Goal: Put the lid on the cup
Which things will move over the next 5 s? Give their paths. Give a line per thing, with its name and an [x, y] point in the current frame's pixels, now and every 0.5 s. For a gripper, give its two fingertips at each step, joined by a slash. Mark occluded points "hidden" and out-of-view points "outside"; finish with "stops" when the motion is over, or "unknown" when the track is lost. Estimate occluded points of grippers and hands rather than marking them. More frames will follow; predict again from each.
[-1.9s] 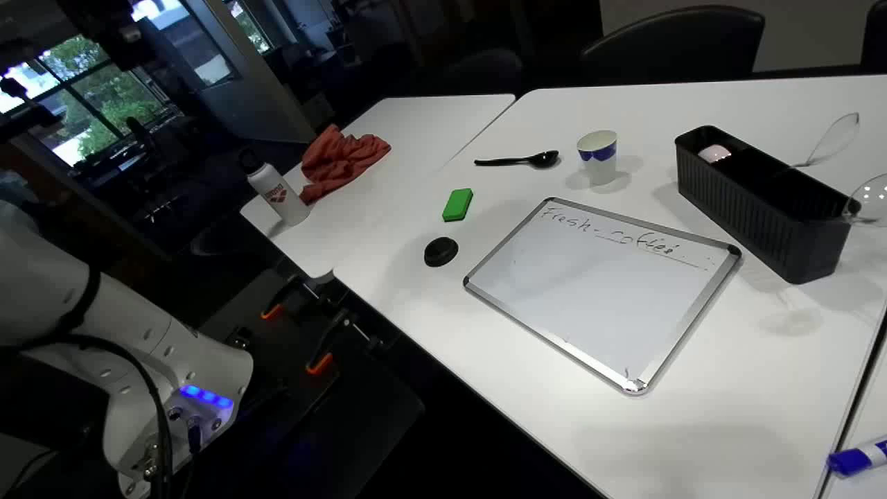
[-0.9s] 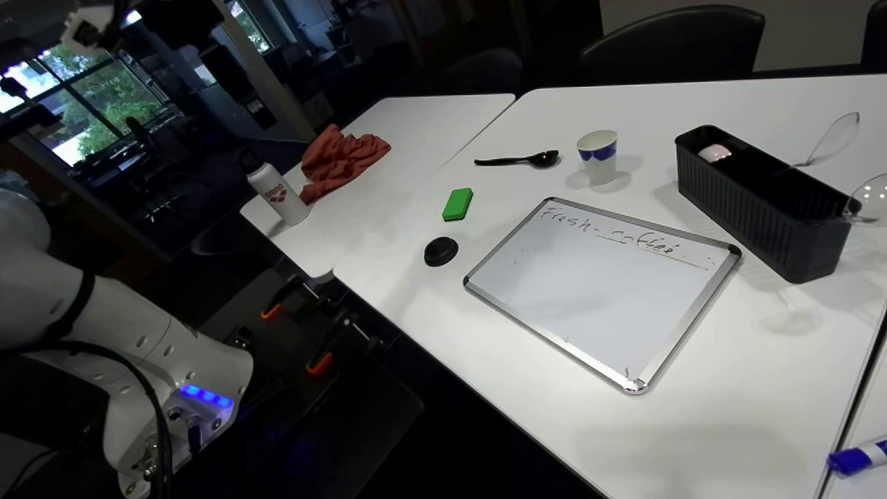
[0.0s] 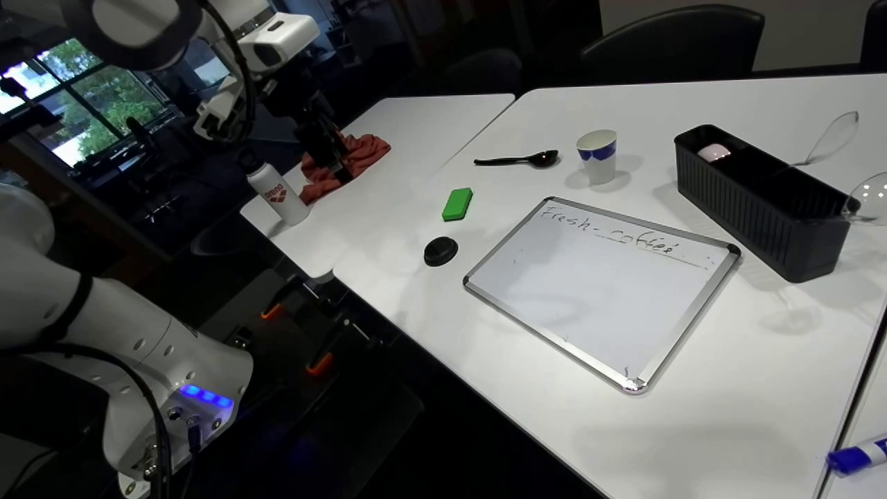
gripper: [351, 179]/[346, 155] [374, 197]/[377, 165] [380, 229]/[389, 196] [376, 236]/[391, 201] [377, 252]/[401, 220] [396, 249]/[420, 219] [398, 259]/[424, 230] [394, 278]/[422, 250] [398, 279]/[425, 251] [405, 280]/[428, 256] [409, 279]/[431, 256]

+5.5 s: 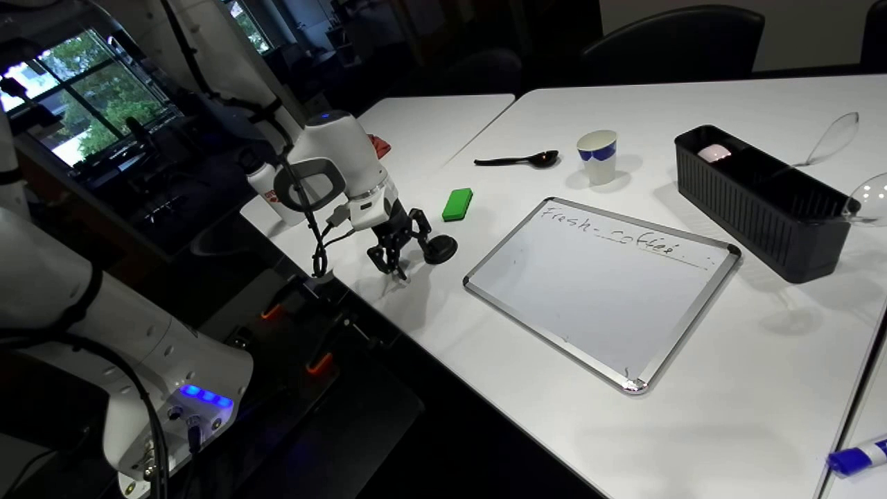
black plastic lid: [441, 249] [441, 249] [441, 249] [442, 248] [440, 250] [442, 250] [449, 228] [466, 200] [488, 175] [525, 122] [543, 89]
gripper: [405, 277]/[427, 253] [405, 274]/[427, 250] [409, 272]/[429, 249] [417, 273]/[434, 252] [425, 267]/[435, 254] [431, 259]/[434, 256] [442, 240]/[444, 237] [442, 225]/[444, 222] [463, 202]/[465, 198] [522, 132]/[525, 128] [535, 97]/[537, 93]

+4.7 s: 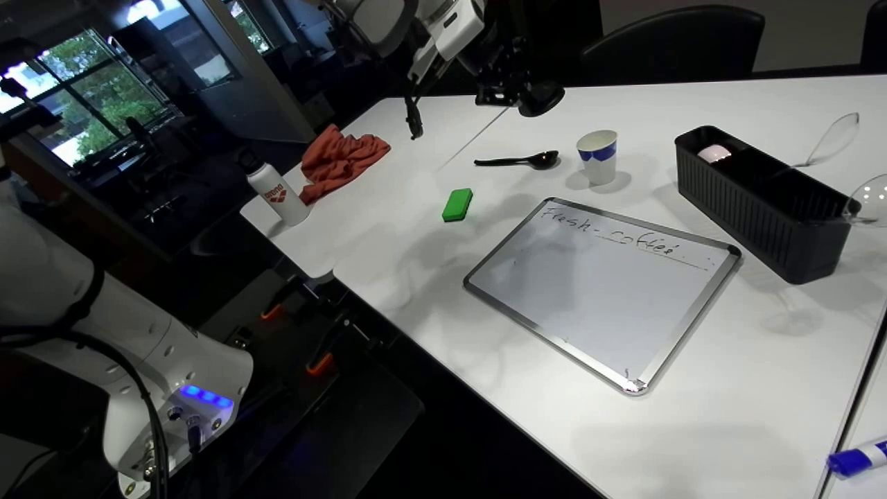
black plastic lid: [541, 98] [544, 86] [563, 87] [586, 97] [595, 111] [596, 121] stops
gripper: [531, 110]/[533, 106] [535, 98]/[537, 94] [556, 98]/[558, 94] [577, 108]/[580, 104] [585, 122]/[587, 119] [587, 130]/[589, 127] stops

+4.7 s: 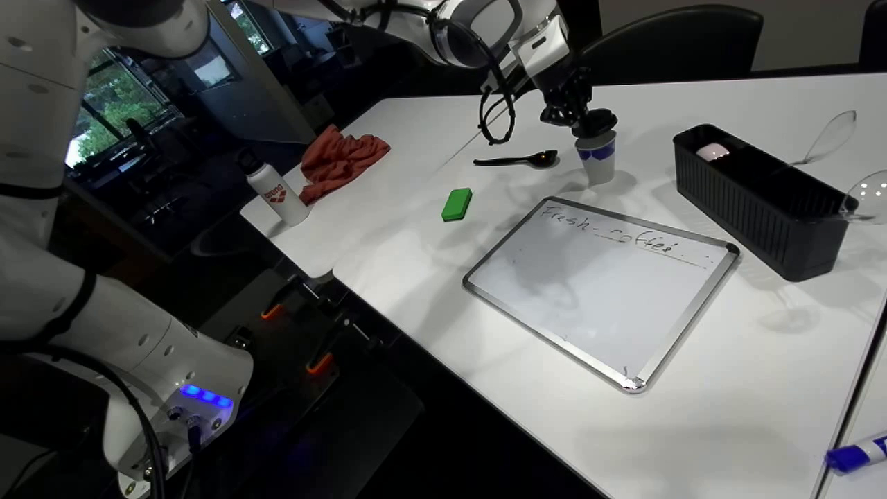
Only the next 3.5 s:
gripper: [585, 132]/[587, 129] [584, 137]/[587, 134] [583, 140]/[586, 136] [582, 142]/[585, 139] [584, 143]/[586, 140] [582, 148]/[589, 139] [576, 150]/[596, 121] [559, 112]/[585, 74]

